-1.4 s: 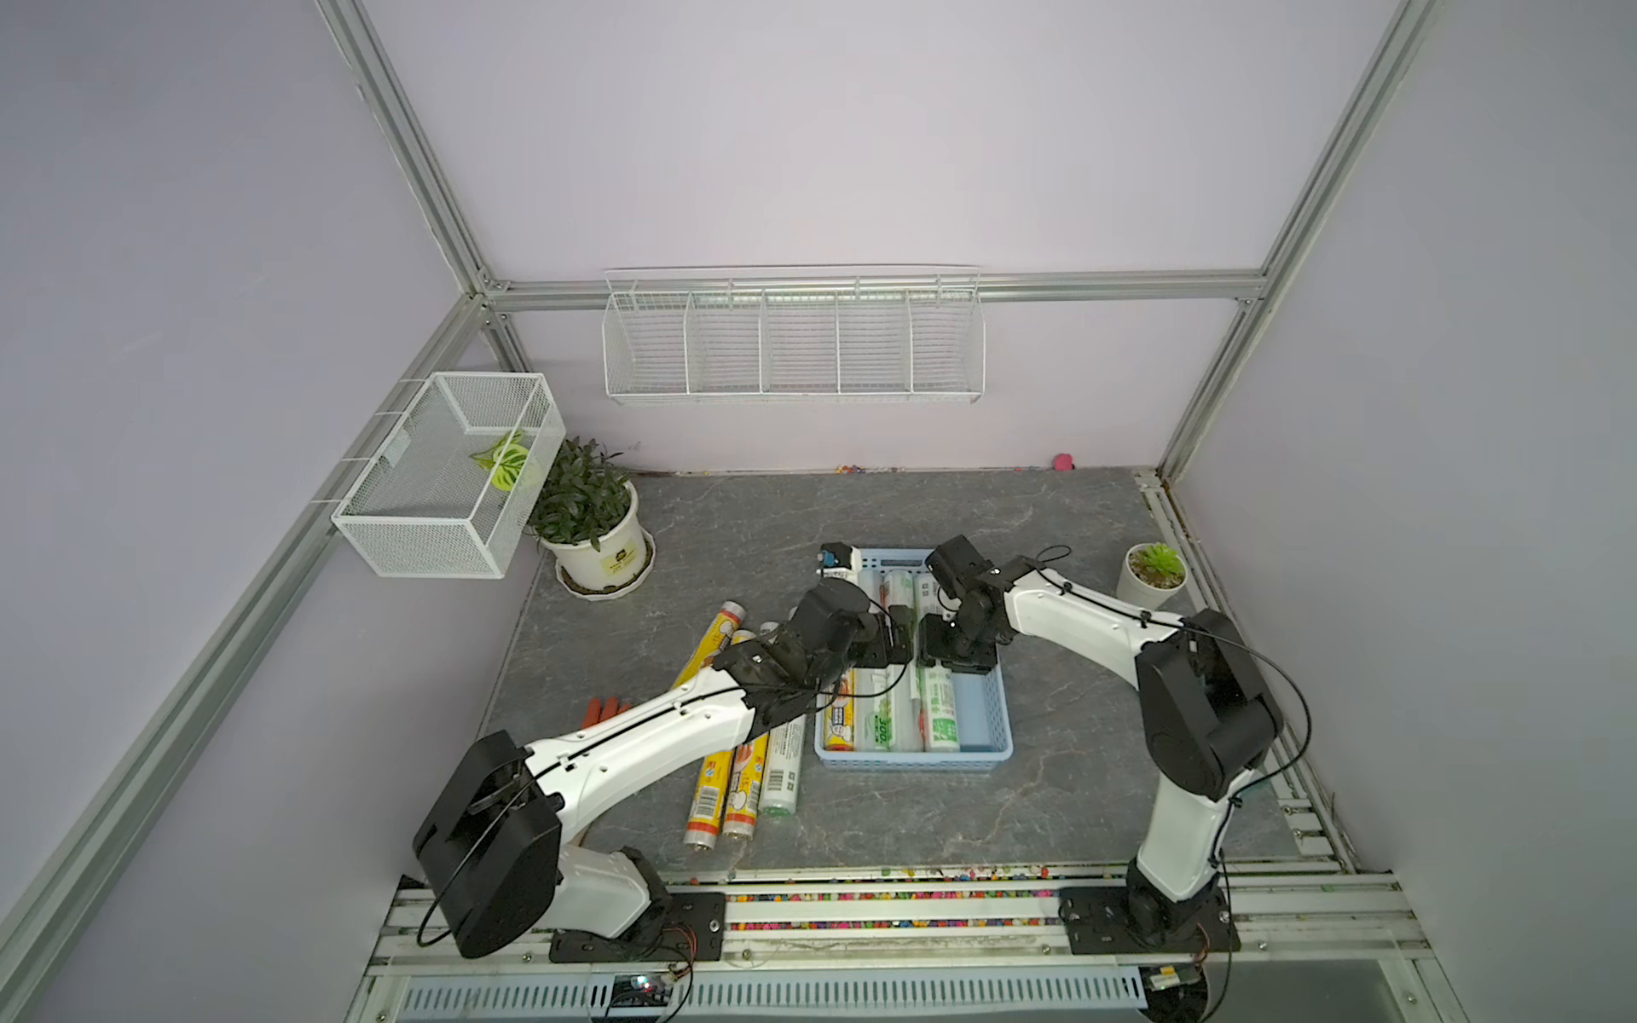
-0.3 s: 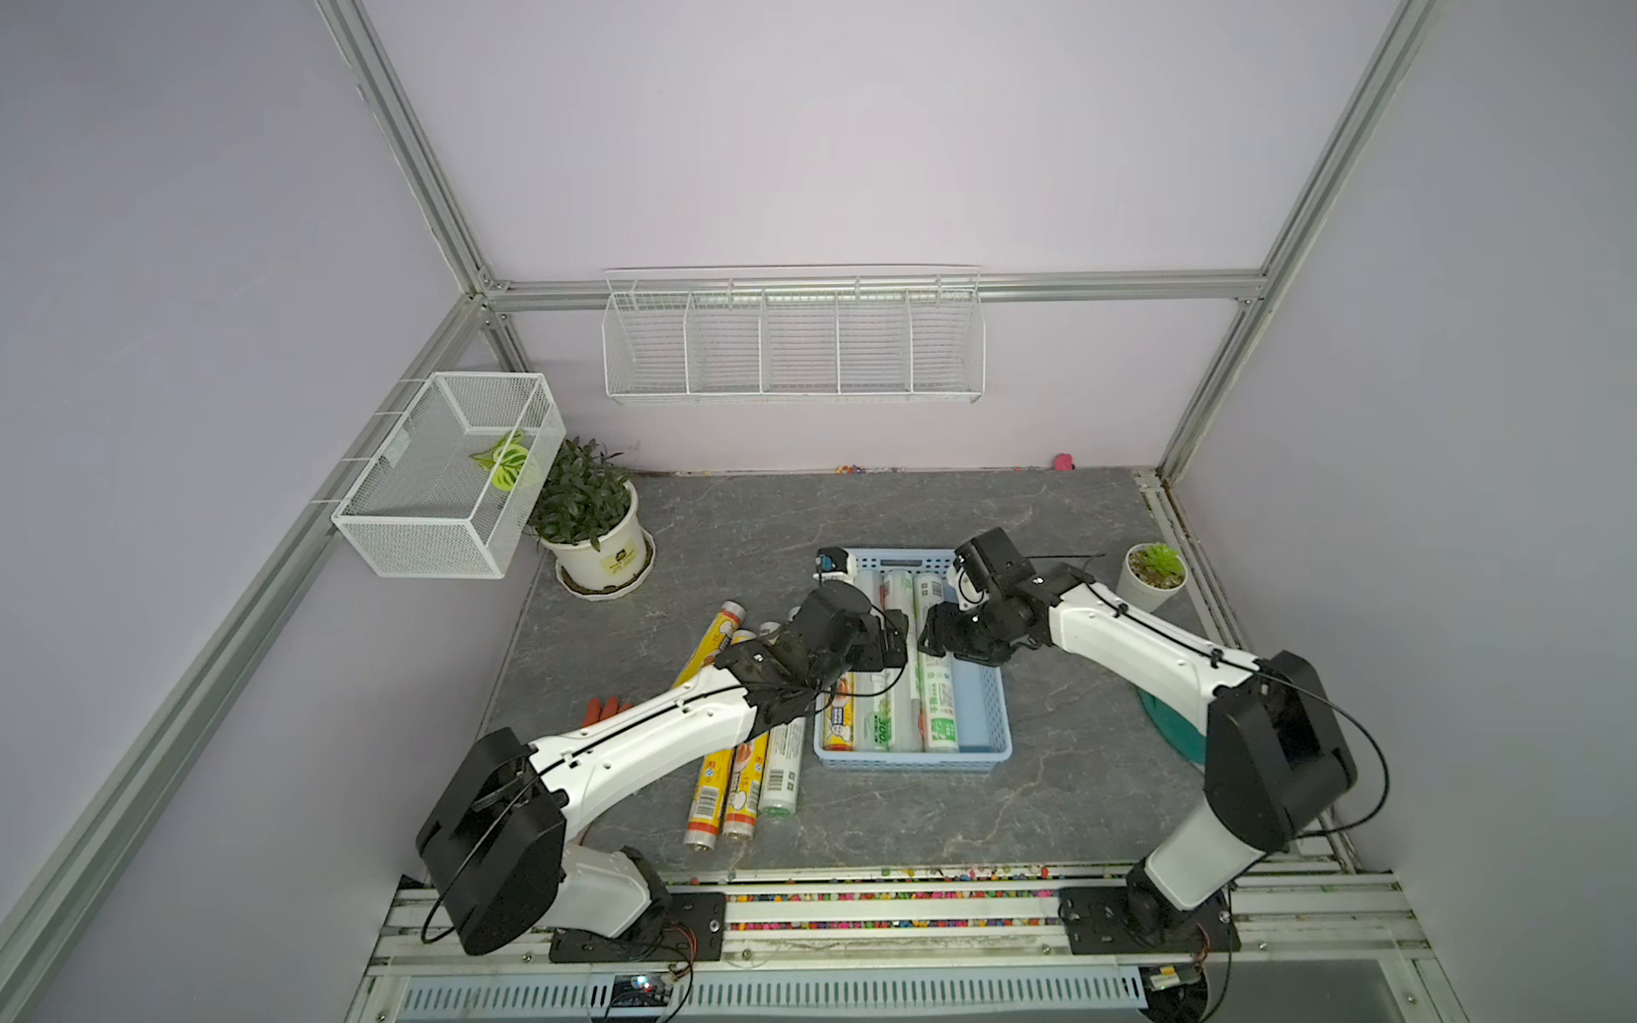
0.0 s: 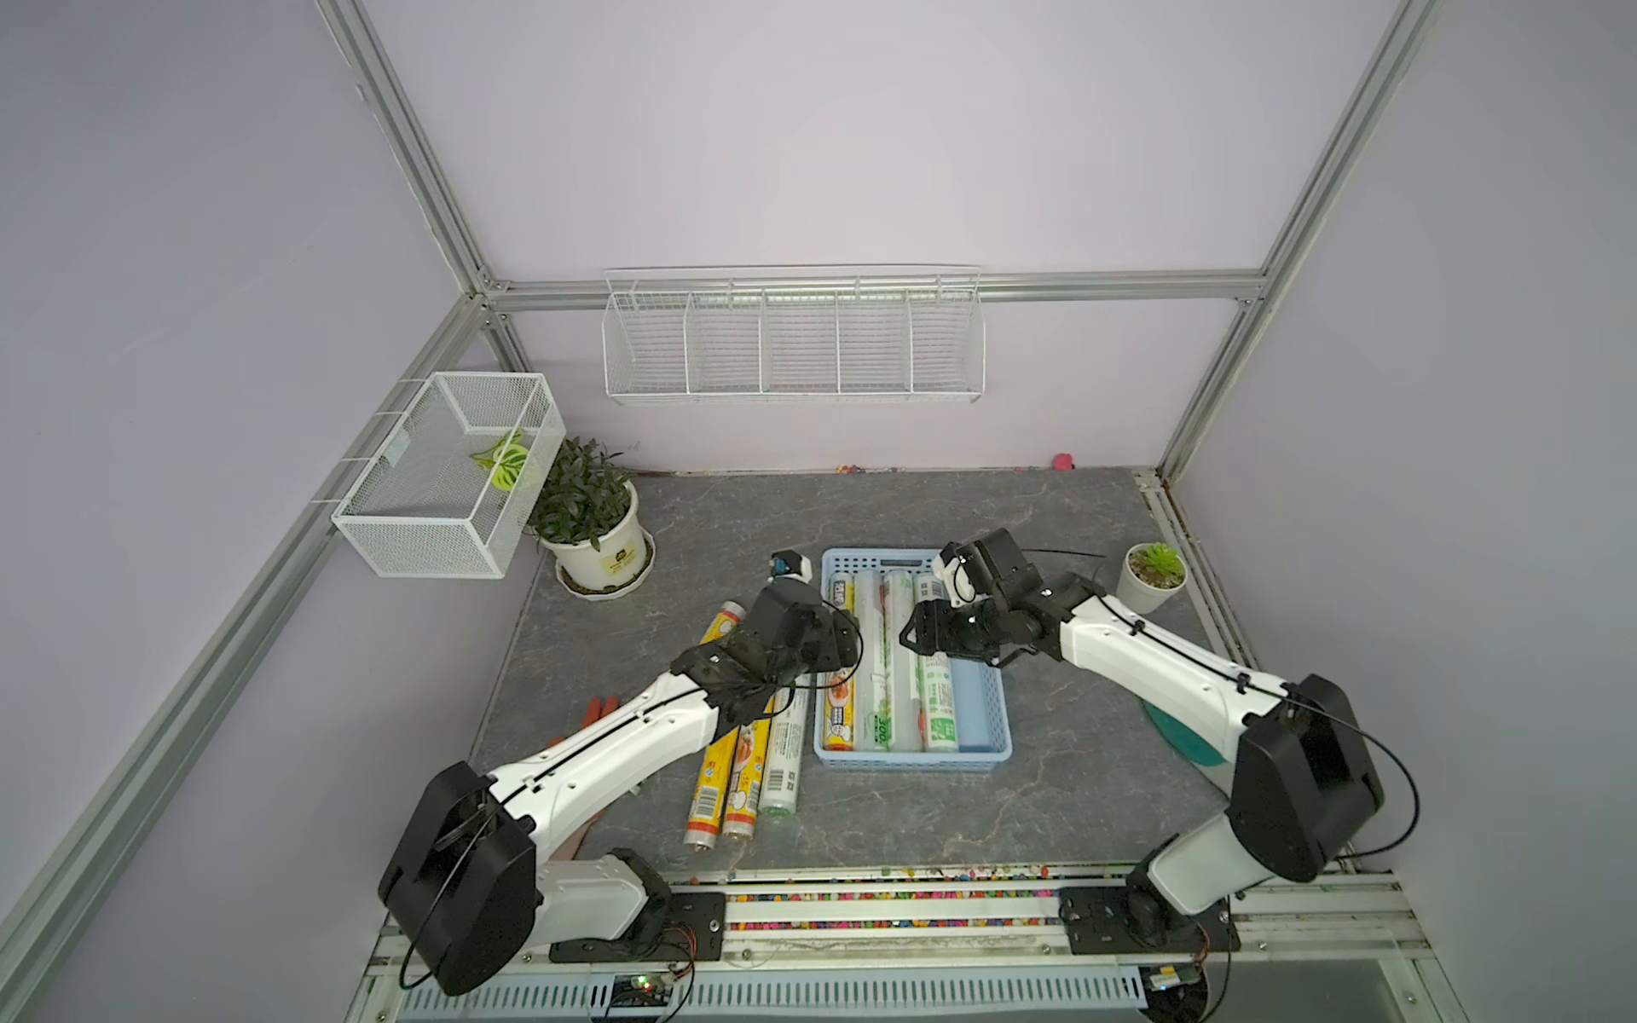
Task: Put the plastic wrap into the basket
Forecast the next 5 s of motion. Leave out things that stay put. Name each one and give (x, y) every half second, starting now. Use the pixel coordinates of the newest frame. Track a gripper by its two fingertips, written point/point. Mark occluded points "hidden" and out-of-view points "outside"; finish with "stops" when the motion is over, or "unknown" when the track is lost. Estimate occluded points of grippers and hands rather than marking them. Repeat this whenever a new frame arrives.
white and green plastic wrap roll: (790, 708) (790, 708) (790, 708) (790, 708) (790, 708) (786, 708) (773, 672) (821, 624) (891, 630) (949, 649) (954, 656)
left gripper: (854, 627)/(852, 660) (828, 649)/(835, 671) (801, 672)/(819, 682) (780, 691)/(806, 691) (777, 696)/(808, 696) (773, 700)/(804, 700) (758, 672)/(791, 672) (808, 624)/(845, 622) (877, 627)/(916, 625) (934, 640)/(973, 640) (938, 646)/(976, 643)
right gripper: (908, 619)/(903, 644) (876, 633)/(873, 659) (844, 646)/(843, 674) (821, 660)/(821, 688) (824, 663)/(824, 691) (826, 665)/(826, 693) (832, 655)/(832, 685) (901, 621)/(901, 652) (958, 627)/(960, 656) (997, 641)/(1002, 670) (996, 650)/(1001, 678)

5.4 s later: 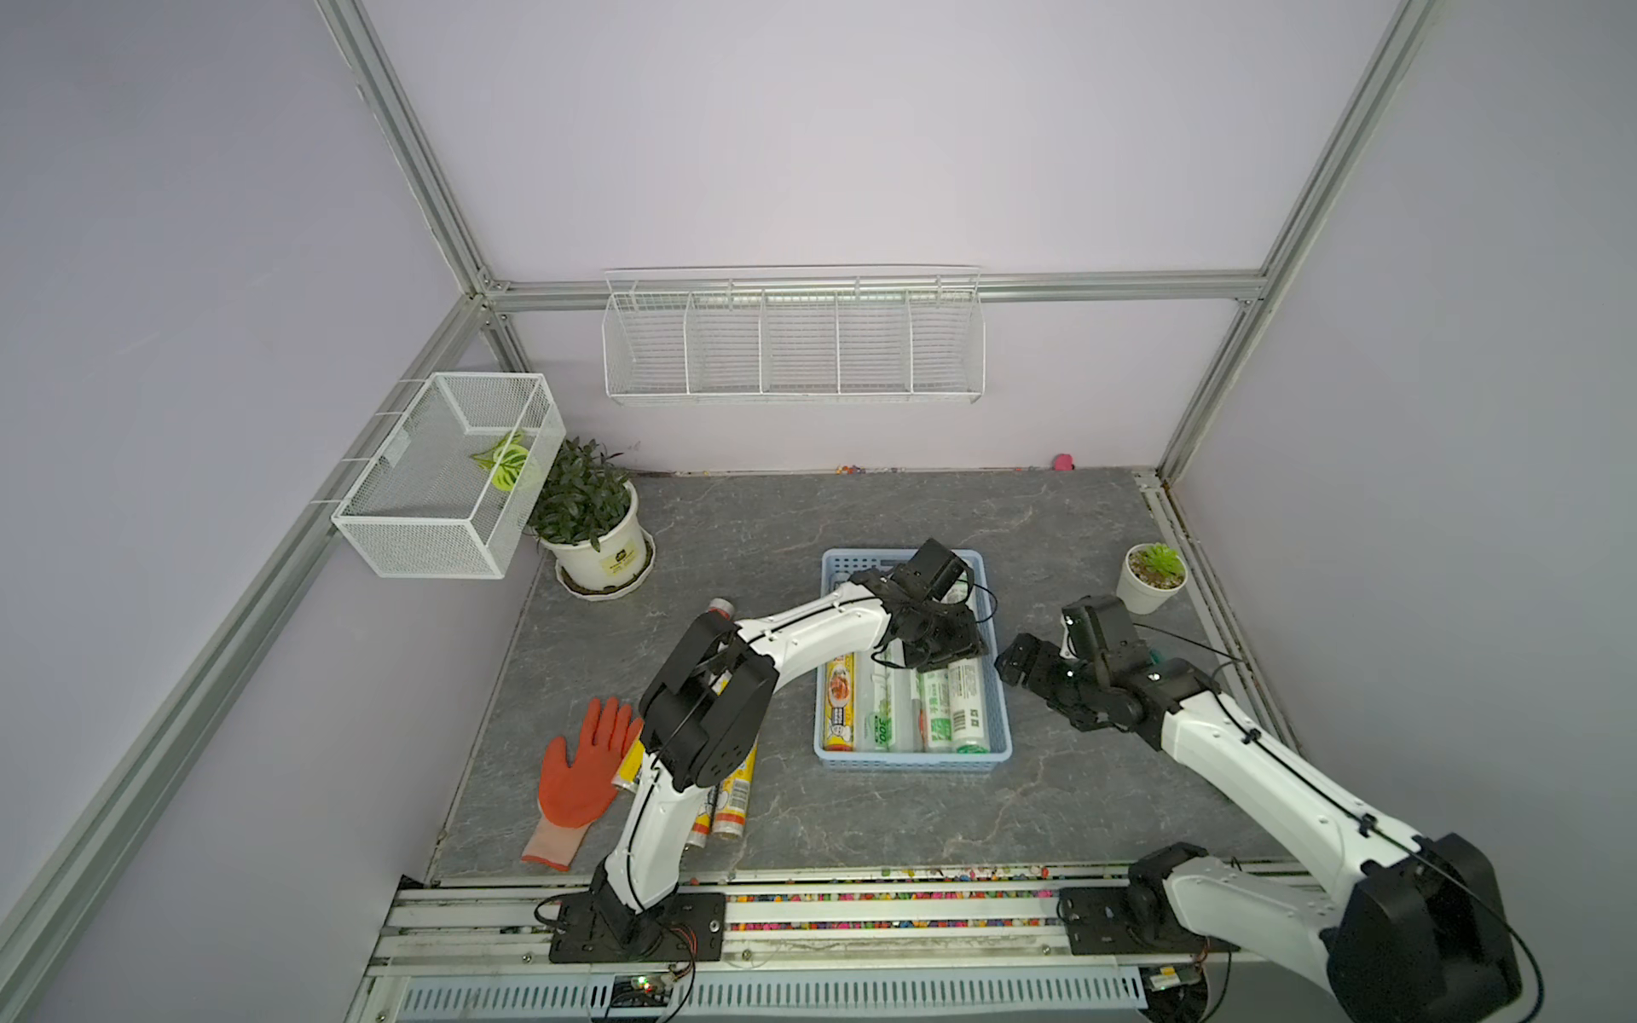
yellow plastic wrap roll: (749, 729) (749, 729) (749, 729) (749, 729) (749, 729) (749, 729) (752, 729) (753, 729) (758, 729) (767, 707) (810, 662)
left gripper: (946, 650)/(982, 647) (944, 650)/(982, 647) (942, 648)/(981, 645) (937, 636)/(974, 633) (821, 665)/(856, 661) (740, 699)/(774, 694) (738, 716)/(775, 712) (739, 716)/(779, 714) (745, 715)/(785, 712) (752, 692)/(789, 691) (794, 648)/(830, 647)
right gripper: (1000, 652)/(1005, 680) (1000, 652)/(1005, 680) (997, 654)/(1002, 682) (989, 655)/(994, 681) (883, 665)/(891, 694) (804, 674)/(815, 704) (797, 674)/(808, 705) (810, 673)/(818, 703) (819, 671)/(827, 702) (830, 667)/(839, 698) (879, 650)/(887, 680)

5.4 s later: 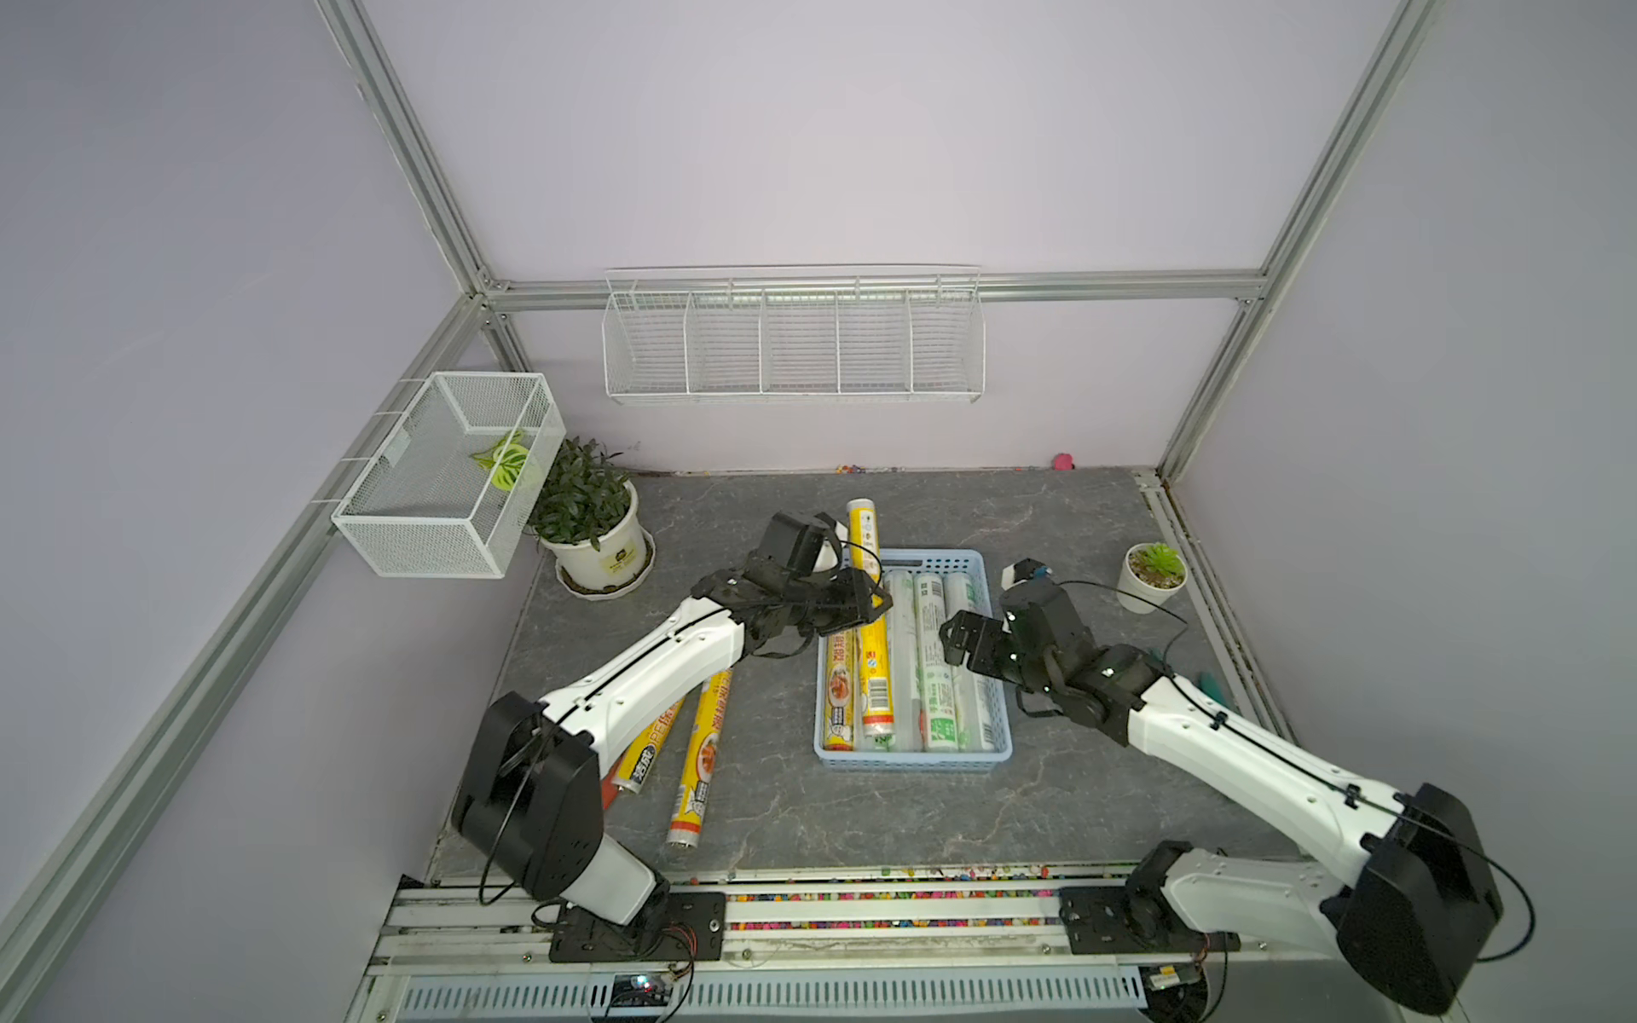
yellow plastic wrap roll: (870, 619) (941, 634) (946, 652) stops
left gripper: (854, 606)/(890, 604) (926, 619)/(962, 616) (929, 637)/(964, 634) (929, 639)/(964, 637) (930, 639)/(966, 637) (931, 639)/(967, 637) (929, 637)/(967, 635) (902, 616)/(936, 613) (794, 653)/(827, 649) (702, 695)/(735, 690) (703, 713)/(742, 704)
right gripper: (944, 627)/(946, 657) (990, 639)/(995, 668) (985, 652)/(990, 680) (982, 655)/(987, 683) (977, 658)/(982, 684) (973, 660)/(980, 687) (974, 660)/(980, 686) (966, 639)/(973, 669) (878, 657)/(890, 688) (792, 679)/(810, 710) (775, 681)/(793, 712)

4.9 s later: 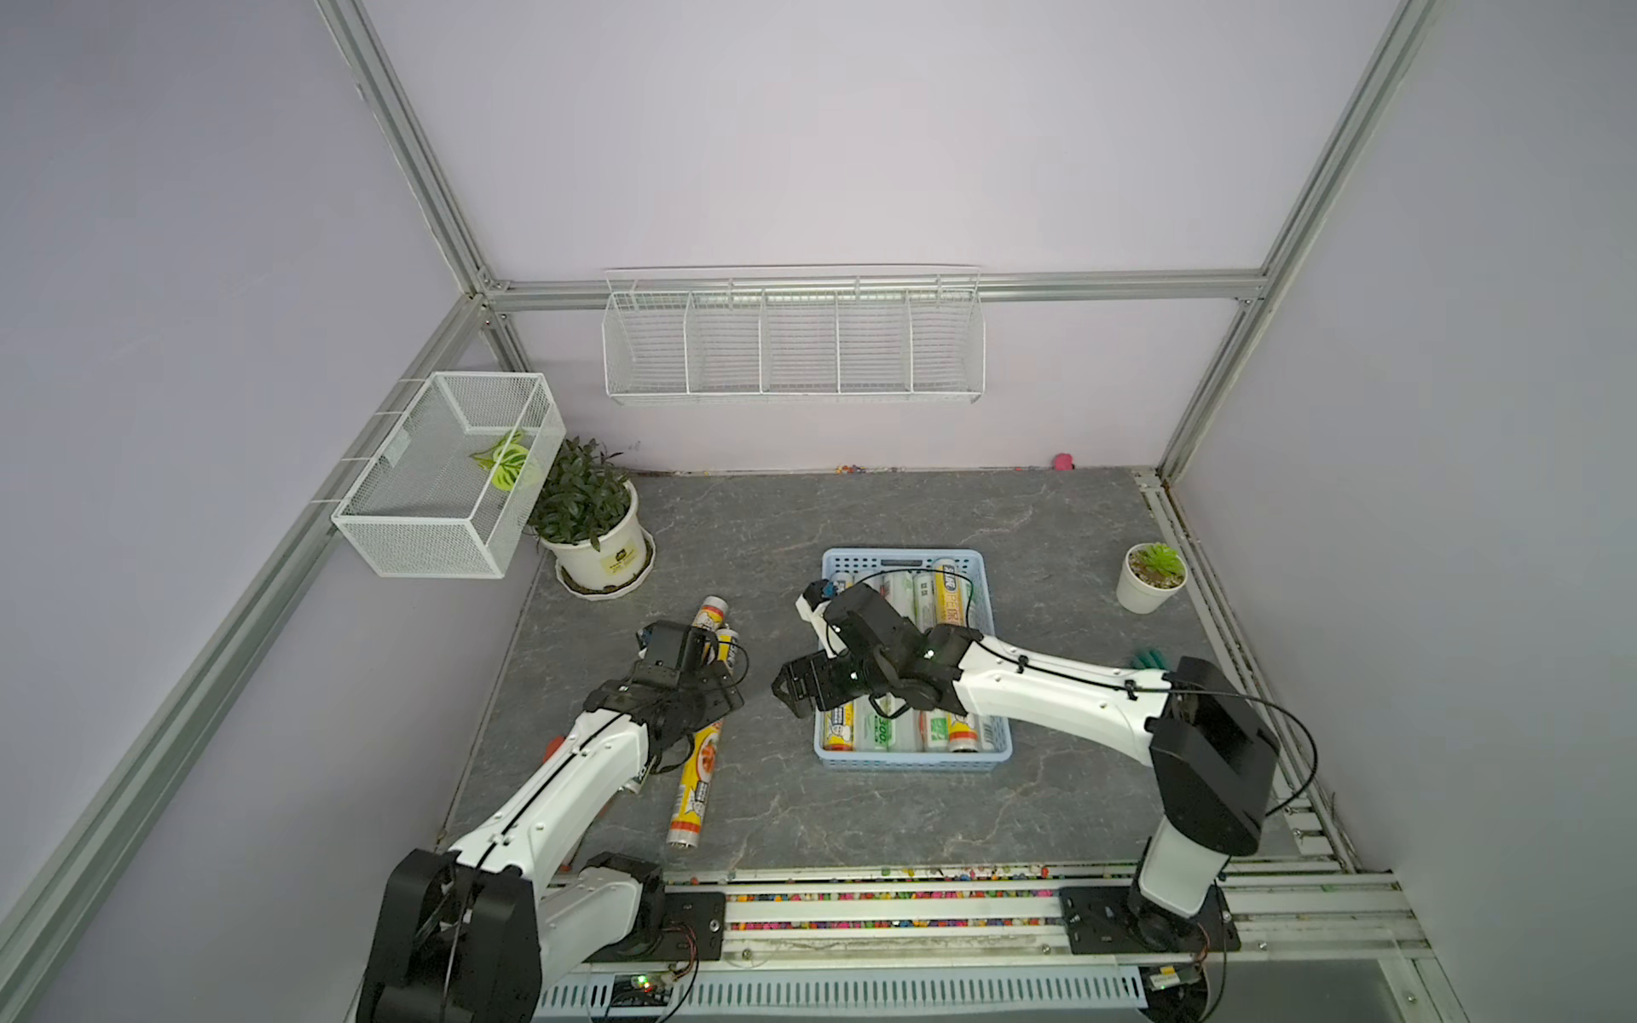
yellow plastic wrap roll: (706, 734) (713, 735) (726, 737) (742, 733) (759, 716) (779, 655) (850, 627) (907, 643) (916, 646) stops
left gripper: (703, 708)/(739, 701) (707, 719)/(748, 710) (714, 724)/(754, 719) (724, 722)/(762, 717) (741, 702)/(779, 700) (763, 638)/(799, 635) (832, 610)/(868, 606) (889, 625)/(925, 621) stops
right gripper: (775, 683)/(793, 714) (788, 684)/(805, 715) (813, 691)/(829, 721) (827, 691)/(843, 722) (837, 676)/(852, 709) (866, 659)/(876, 692) (928, 639)/(934, 673) (955, 644)/(961, 676) (951, 653)/(958, 684) stops

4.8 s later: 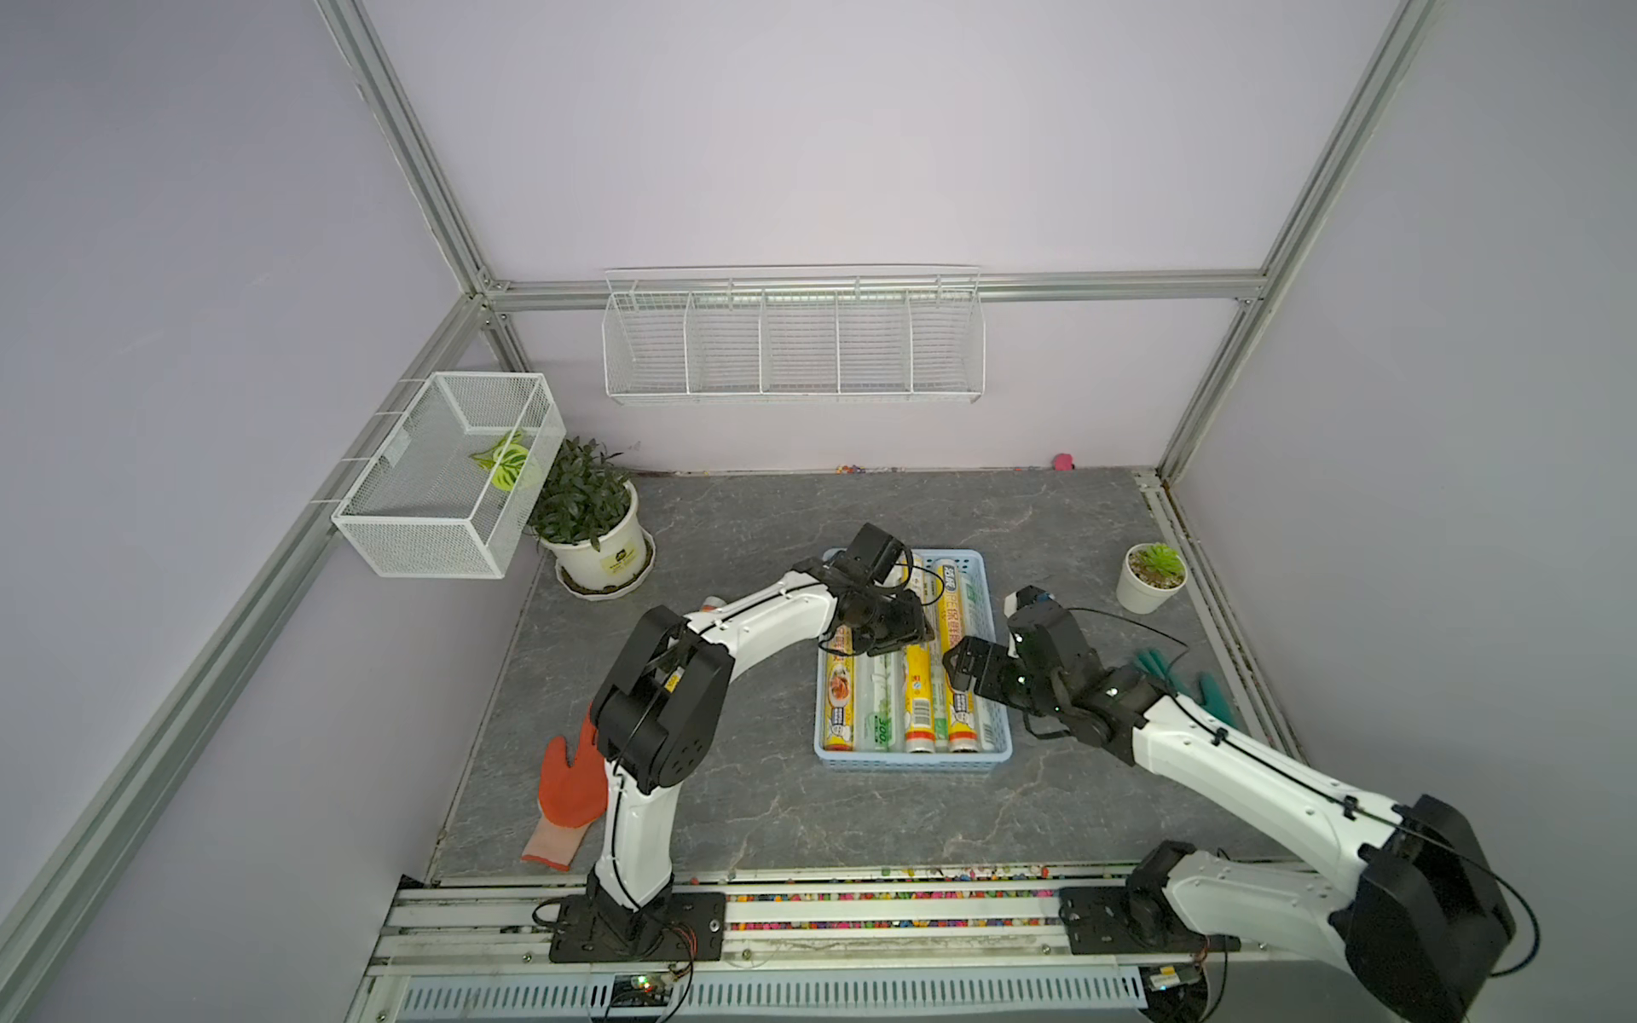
yellow plastic wrap roll with dark lettering: (673, 693) (673, 693) (673, 693) (673, 693) (673, 693) (686, 695) (708, 698) (708, 698) (710, 695) (716, 693) (719, 660)
left gripper: (895, 634)/(934, 632) (879, 625)/(914, 622) (813, 629)/(845, 624) (706, 652)/(740, 641) (674, 660)/(710, 649) (682, 672)/(720, 662) (693, 693)/(734, 683) (693, 700)/(734, 692) (693, 699)/(733, 691) (698, 693)/(737, 685) (701, 657)/(739, 652)
right gripper: (946, 655)/(954, 685) (940, 648)/(948, 679) (894, 644)/(905, 676) (798, 675)/(818, 709) (754, 702)/(779, 734) (760, 701)/(785, 732) (778, 693)/(801, 724) (783, 697)/(804, 727) (785, 698)/(806, 727) (785, 698)/(806, 726) (801, 690)/(821, 721)

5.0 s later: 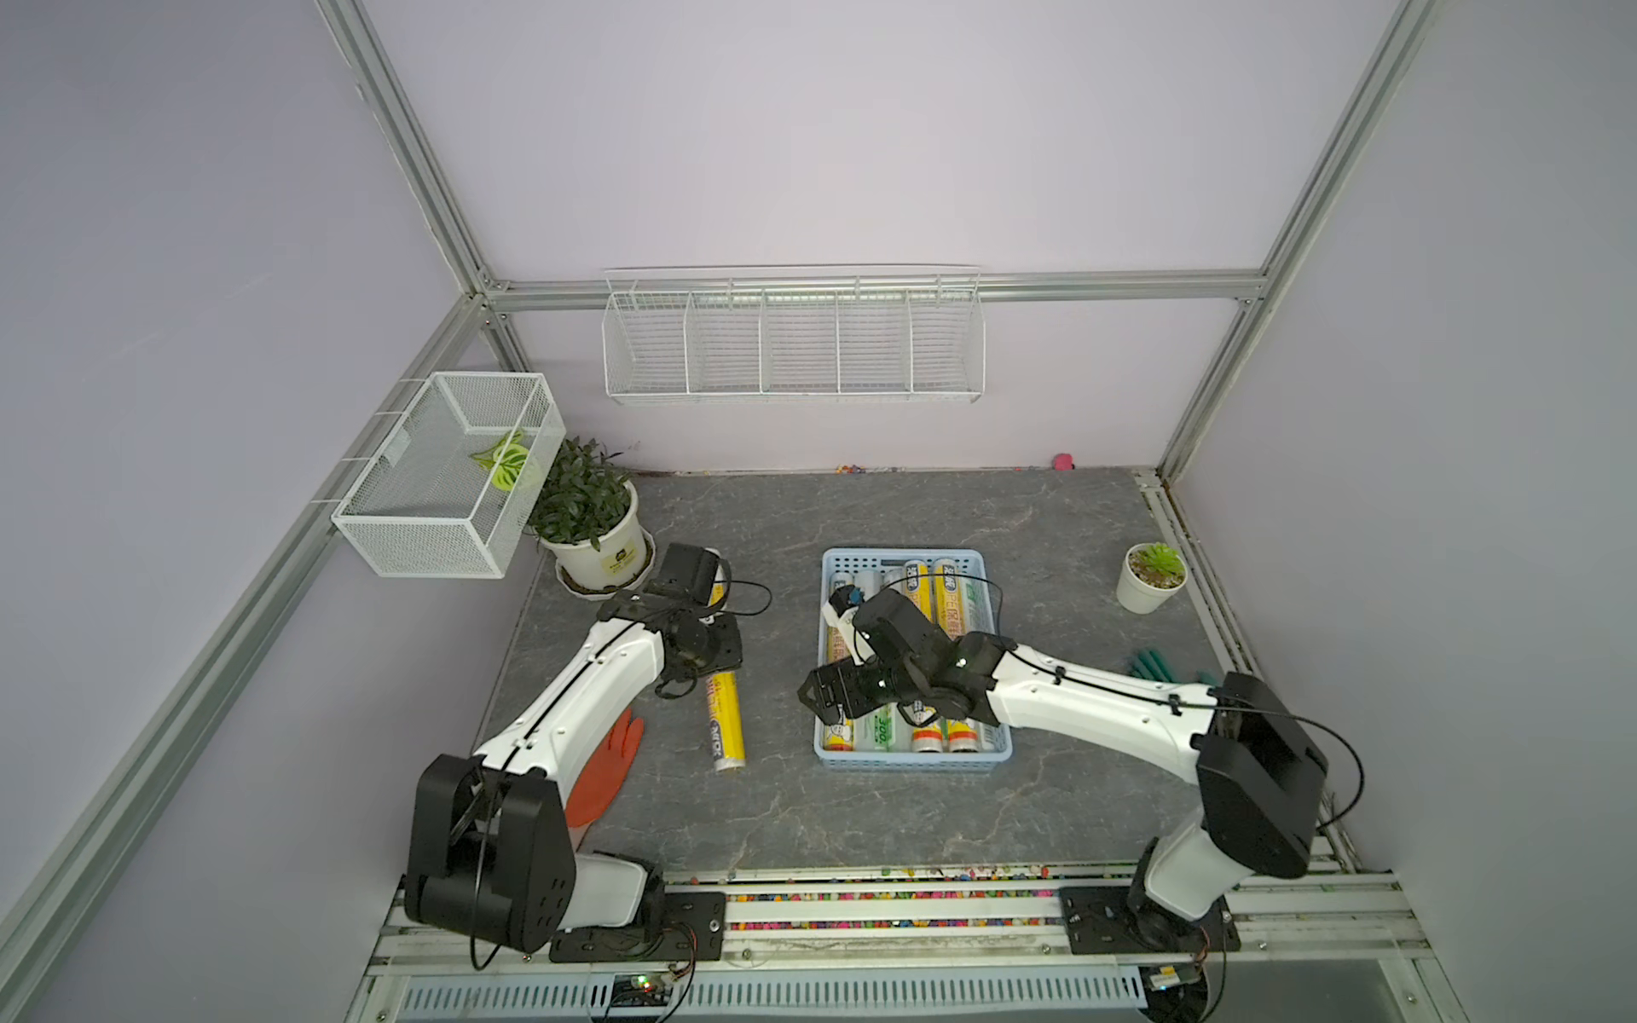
yellow plastic wrap roll with dark lettering: (719, 660) (790, 627) (857, 639) (880, 647) stops
left gripper: (701, 657)/(739, 652) (773, 624)/(808, 621) (842, 634)/(877, 632) (862, 642)/(898, 637) (862, 644)/(898, 642) (862, 644)/(898, 642) (864, 644)/(900, 642) (862, 642)/(903, 640) (854, 630)/(888, 627) (799, 623)/(826, 618) (676, 633)/(709, 628)
right gripper: (801, 691)/(821, 721) (864, 647)/(877, 683) (916, 642)/(921, 675) (931, 644)/(934, 678) (931, 644)/(934, 678) (931, 645)/(933, 678) (926, 650)/(931, 683) (926, 650)/(931, 683) (961, 639)/(962, 673) (1035, 622)/(1031, 657) (1054, 635)/(1056, 669)

